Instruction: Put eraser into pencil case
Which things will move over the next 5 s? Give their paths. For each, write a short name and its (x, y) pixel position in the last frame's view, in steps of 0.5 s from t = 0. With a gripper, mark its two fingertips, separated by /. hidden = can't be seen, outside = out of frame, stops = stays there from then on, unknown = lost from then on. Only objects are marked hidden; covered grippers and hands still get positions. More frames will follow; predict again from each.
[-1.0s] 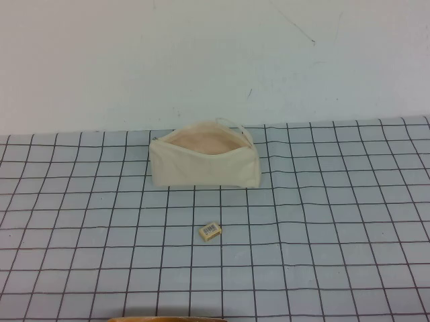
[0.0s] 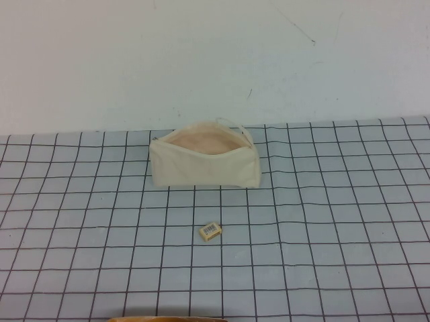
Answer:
robot's right gripper: outside outside outside (386, 190)/(386, 190) (228, 187)/(228, 187) (204, 231)/(217, 218) (201, 240)/(221, 222) (208, 236)/(225, 223) (196, 212)/(209, 201) (196, 125)/(211, 115) (210, 128)/(232, 116)

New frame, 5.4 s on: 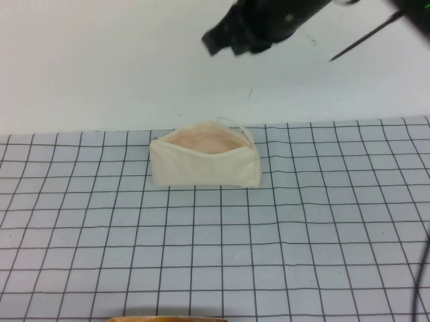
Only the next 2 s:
robot's right gripper: (235, 42)/(237, 41) (296, 66)/(296, 66) outside outside outside

